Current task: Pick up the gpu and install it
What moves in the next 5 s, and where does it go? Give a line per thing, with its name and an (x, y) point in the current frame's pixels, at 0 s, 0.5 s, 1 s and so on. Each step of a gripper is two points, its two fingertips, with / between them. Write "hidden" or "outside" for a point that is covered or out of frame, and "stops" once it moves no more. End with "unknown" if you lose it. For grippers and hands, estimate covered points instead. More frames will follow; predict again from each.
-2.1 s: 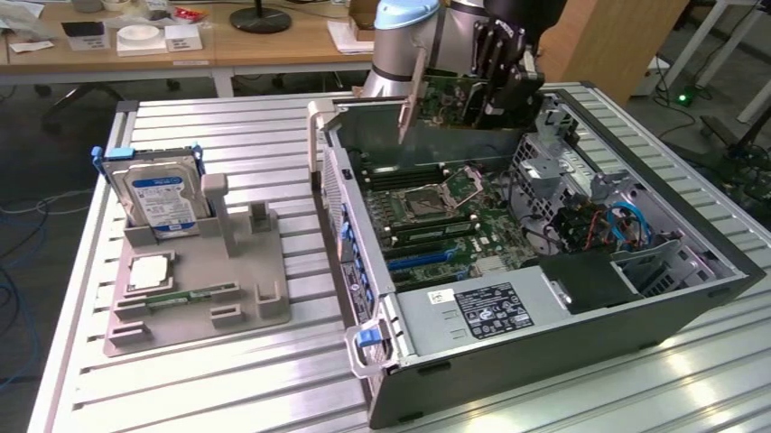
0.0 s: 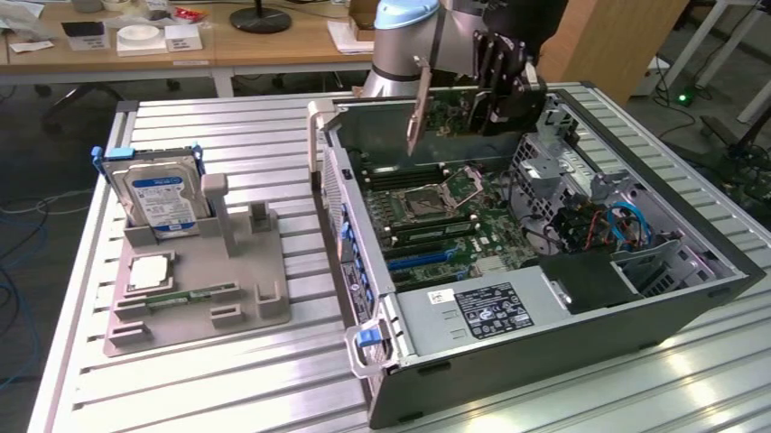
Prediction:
graphics card: (476, 111) (477, 114) (477, 117) (478, 121) (479, 123) (479, 125) (479, 128) (477, 134) (476, 139) (474, 144) (474, 149)
gripper: (481, 125)/(487, 134) (480, 128)/(486, 138) (481, 130)/(487, 140) (482, 133)/(487, 142) (483, 134)/(489, 144) (484, 135)/(489, 145) (483, 138)/(489, 148) (482, 143)/(487, 153) (482, 148)/(487, 158) (481, 152)/(486, 162) (480, 156)/(485, 166)

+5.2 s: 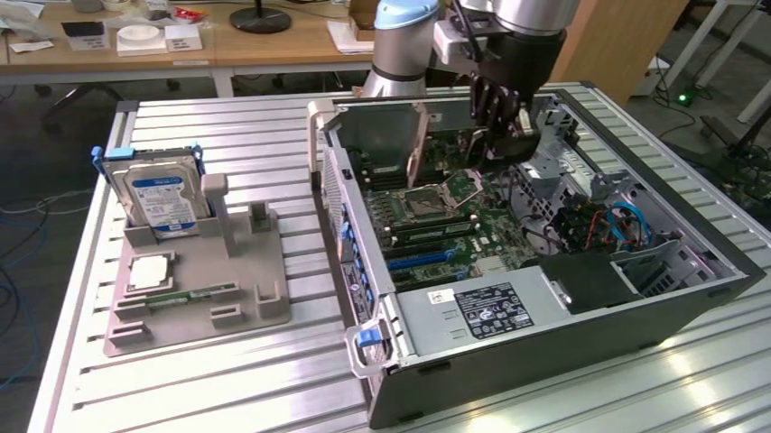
graphics card: (473, 150) (471, 155) (468, 159) (465, 163) (462, 168) (461, 171) (460, 174) (458, 177) (456, 180) (454, 183) (452, 186)
gripper: (479, 158)/(484, 168) (478, 162)/(483, 172) (476, 166)/(481, 176) (470, 170)/(475, 181) (468, 175)/(473, 185) (467, 178)/(472, 188) (467, 181)/(472, 191) (467, 183)/(472, 193) stops

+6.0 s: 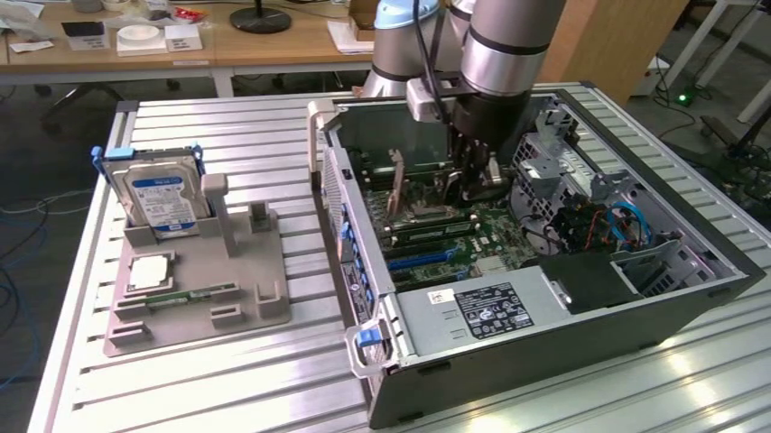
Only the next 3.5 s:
graphics card: (448, 191) (447, 195) (446, 200) (446, 204) (443, 208) (439, 211) (436, 214) (434, 218)
gripper: (457, 196)/(462, 206) (455, 199)/(460, 210) (456, 204)/(461, 214) (456, 207)/(461, 217) (451, 211)/(455, 221) (447, 214)/(451, 224) (447, 218)/(451, 229) (442, 222)/(446, 233)

